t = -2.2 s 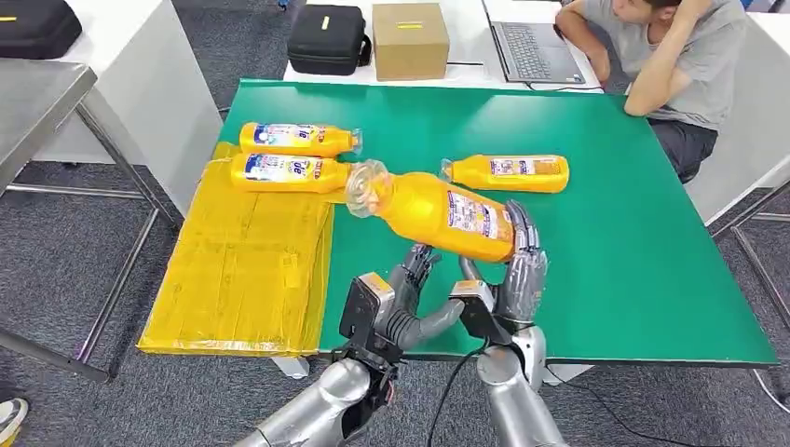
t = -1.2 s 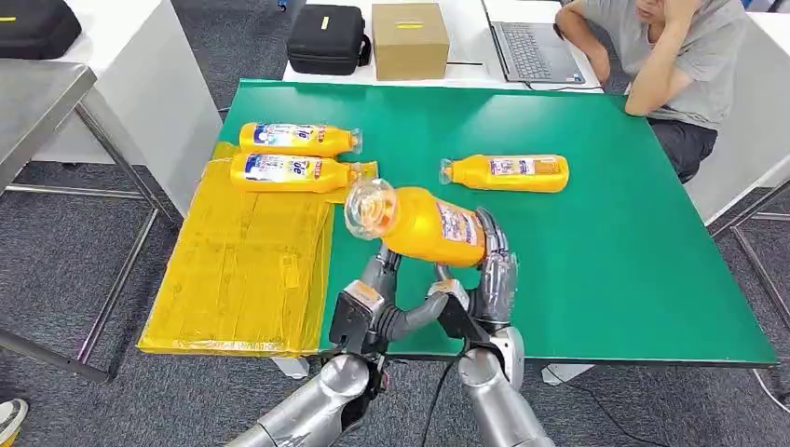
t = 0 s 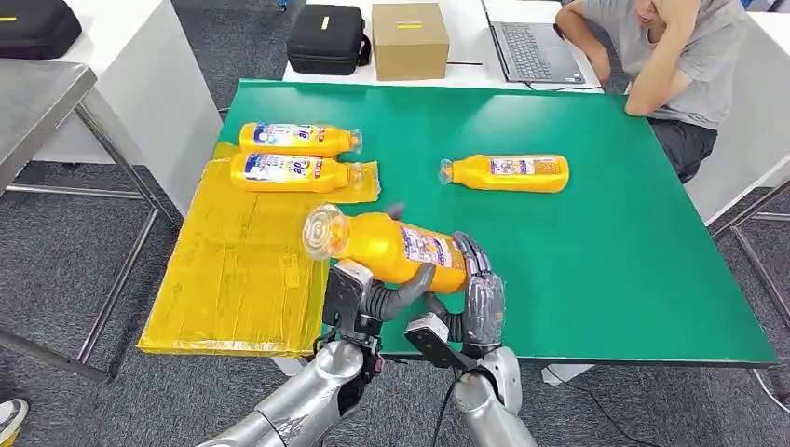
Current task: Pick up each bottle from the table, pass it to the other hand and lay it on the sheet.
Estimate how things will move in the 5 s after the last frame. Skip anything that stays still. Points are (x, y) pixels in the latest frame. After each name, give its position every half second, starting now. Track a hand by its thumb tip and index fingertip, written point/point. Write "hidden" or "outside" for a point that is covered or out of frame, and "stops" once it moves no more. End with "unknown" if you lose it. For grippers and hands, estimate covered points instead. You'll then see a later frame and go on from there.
orange juice bottle: (391, 248) (381, 238) (366, 228) (333, 221) (315, 232) (300, 232) (281, 242) (281, 259) (285, 255) stops
left robot hand: (431, 265)/(400, 206) (419, 254)/(392, 204) (403, 244)/(373, 203) (372, 233)/(304, 206) (323, 257)/(314, 200) (311, 258)/(294, 205) (300, 264)/(285, 214) (296, 283)/(294, 235) (294, 282)/(296, 228) (293, 282)/(297, 221) (294, 283)/(300, 222)
right robot hand: (427, 293)/(456, 235) (415, 299)/(454, 239) (407, 305)/(455, 244) (416, 312)/(464, 256) (421, 316)/(473, 262) (430, 317)/(481, 263) (434, 319)/(488, 267) (438, 320)/(490, 267) (435, 317)/(486, 264) stops

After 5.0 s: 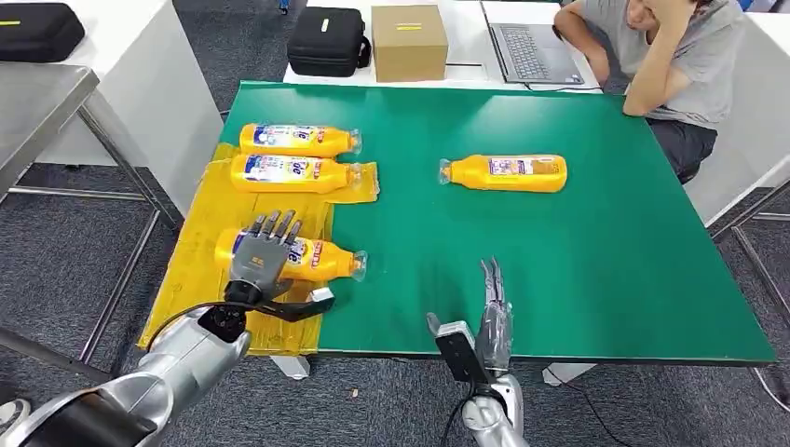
orange juice bottle: (289, 256) (288, 254) (288, 253) (288, 253) (288, 253) (288, 253) (287, 231) (289, 209) stops
orange juice bottle: (506, 173) (506, 173) (506, 173) (504, 174) (512, 209) (543, 302) (543, 306) (539, 308) (537, 314) stops
left robot hand: (294, 283)/(300, 222) (328, 296)/(335, 235) (363, 310)/(370, 248) (381, 309)/(381, 240) (389, 306)/(377, 227) (386, 303)/(357, 223) (384, 292)/(341, 213) (379, 285)/(328, 206) stops
right robot hand: (431, 315)/(483, 261) (433, 315)/(485, 261) (436, 316)/(488, 262) (442, 313)/(496, 261) (444, 310)/(507, 260) (438, 306)/(513, 251) (446, 307)/(526, 247) (474, 307)/(551, 251) (489, 317)/(547, 263) (515, 328)/(557, 272) (554, 337)/(588, 278)
human hand on the left: (607, 72)/(601, 83) (607, 72)/(601, 83) (606, 73)/(601, 84) (608, 92)/(601, 102) (609, 118)/(599, 126) (585, 133)/(574, 140) (392, 213)/(383, 202) (404, 224)/(393, 214) (527, 198)/(512, 195) (609, 146)/(596, 149) (650, 86)/(642, 98)
human hand on the right: outside outside (636, 10)/(632, 1) (590, 133)/(580, 146) (557, 176)/(550, 192) (587, 228)/(590, 245) (578, 213)/(570, 226) (588, 258)/(585, 281) (586, 232)/(584, 252) (620, 157)/(614, 170) (680, 90)/(673, 104)

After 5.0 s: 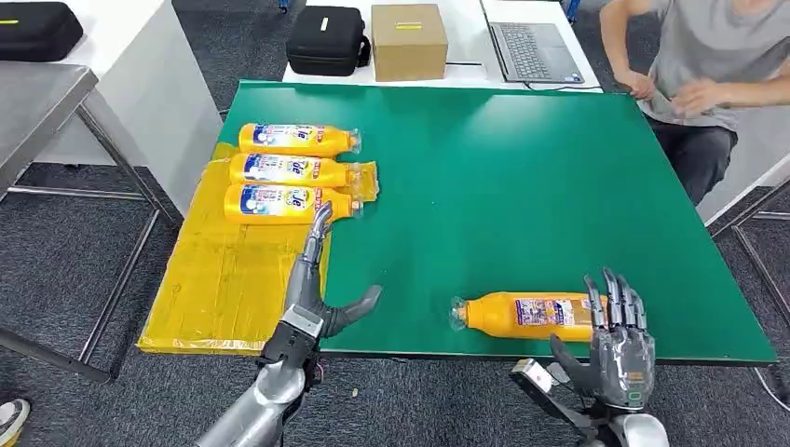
orange juice bottle: (537, 316) (537, 316) (537, 316) (537, 316) (536, 314) (535, 310) (533, 304) (532, 299) (533, 293) (539, 289) (542, 276)
right robot hand: (554, 337)/(588, 278) (561, 344)/(588, 283) (566, 350)/(586, 287) (564, 353)/(579, 291) (558, 348)/(576, 284) (555, 342)/(574, 279) (558, 335)/(573, 279) (560, 329)/(573, 279) (565, 326)/(577, 280) (572, 330)/(588, 283) (569, 320)/(593, 276)
human hand on the left: (650, 86)/(642, 98) (638, 85)/(630, 94) (627, 83)/(620, 91) (622, 80)/(615, 89) (620, 79)/(612, 88) (616, 79)/(609, 88) (612, 79)/(605, 88) (607, 79)/(600, 89) stops
human hand on the right: (680, 90)/(673, 104) (662, 44)/(662, 46) (644, 10)/(651, 0) (630, 21)/(634, 2) (632, 19)/(638, 2) (633, 19)/(639, 1) outside outside outside outside outside

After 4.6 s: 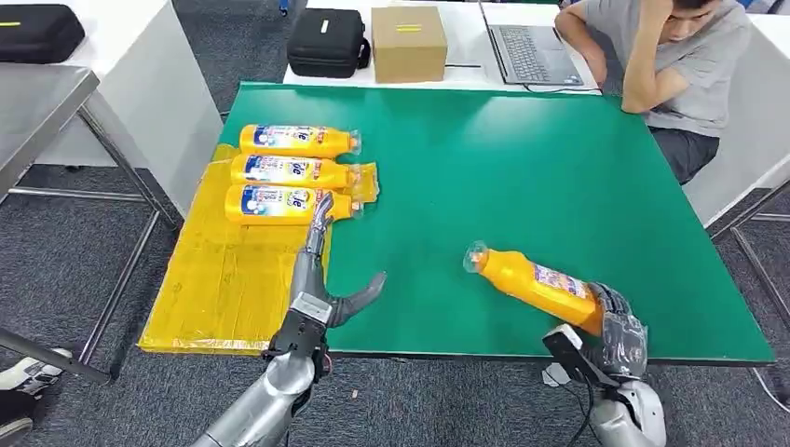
orange juice bottle: (541, 288) (543, 273) (544, 259) (516, 248) (487, 237) (458, 233) (438, 240) (446, 239) (457, 238) (442, 239) (420, 240)
left robot hand: (383, 275)/(331, 199) (393, 282)/(344, 205) (402, 288)/(358, 211) (418, 292)/(378, 220) (433, 296)/(399, 229) (438, 289)/(404, 232) (435, 285)/(396, 237) (450, 303)/(419, 249) (461, 314)/(430, 251) (461, 307)/(423, 248) (458, 296)/(413, 246)
right robot hand: (574, 331)/(590, 284) (568, 317)/(594, 274) (562, 304)/(599, 264) (534, 293)/(573, 251) (507, 282)/(547, 238) (482, 278)/(522, 230) (466, 285)/(501, 236) (472, 284)/(507, 236) (481, 284)/(517, 239) (467, 283)/(501, 237) (448, 283)/(479, 235)

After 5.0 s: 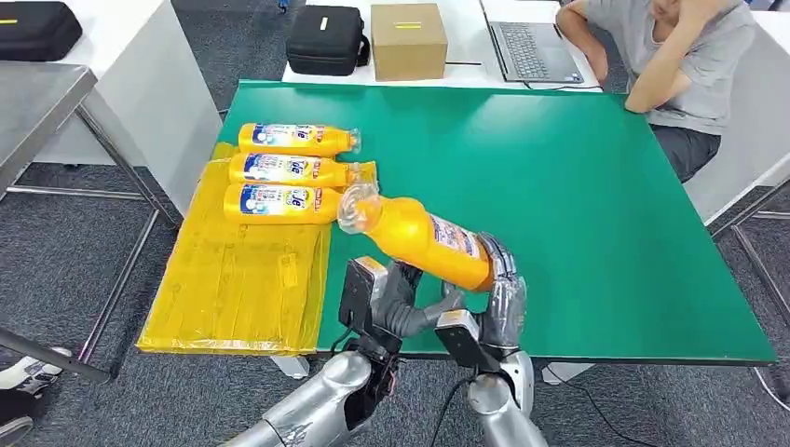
orange juice bottle: (420, 240) (421, 241) (421, 244) (418, 246) (413, 242) (409, 233) (401, 231) (394, 229) (386, 227) (390, 231) (394, 235)
left robot hand: (458, 296)/(413, 246) (458, 294)/(413, 245) (458, 287)/(405, 234) (451, 272)/(395, 209) (452, 267)/(399, 203) (462, 272)/(412, 215) (452, 260)/(404, 210) (442, 248)/(397, 206) (432, 236)/(389, 201) (432, 237)/(397, 204) (432, 239)/(406, 206)
right robot hand: (448, 283)/(479, 235) (447, 284)/(478, 236) (447, 285)/(478, 239) (445, 288)/(475, 241) (442, 286)/(473, 237) (439, 282)/(470, 230) (431, 283)/(460, 232) (422, 285)/(451, 235) (413, 286)/(441, 237) (416, 296)/(453, 243) (419, 305)/(464, 249)

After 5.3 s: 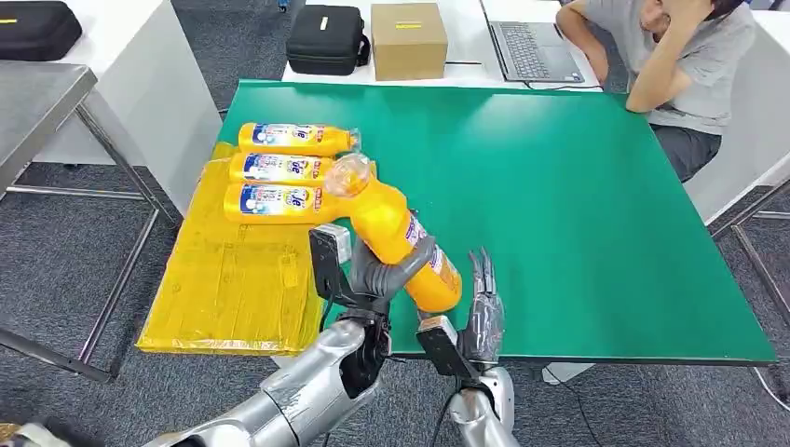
orange juice bottle: (396, 237) (380, 233) (339, 231) (297, 240) (279, 251) (284, 262) (287, 266) (292, 258) (293, 259) (295, 268) (304, 274)
left robot hand: (432, 240)/(411, 207) (401, 255)/(392, 200) (352, 261)/(351, 198) (313, 267)/(314, 210) (295, 275)/(293, 223) (303, 291)/(307, 242) (306, 297)/(314, 247) (309, 293)/(321, 241) (314, 294)/(328, 239) (332, 310)/(349, 246) (368, 322)/(389, 263)
right robot hand: (421, 310)/(472, 253) (434, 314)/(487, 262) (442, 317)/(496, 269) (441, 320)/(497, 273) (439, 323)/(494, 277) (440, 325)/(497, 280) (441, 325)/(497, 280) (438, 325)/(494, 279) (434, 325)/(489, 277) stops

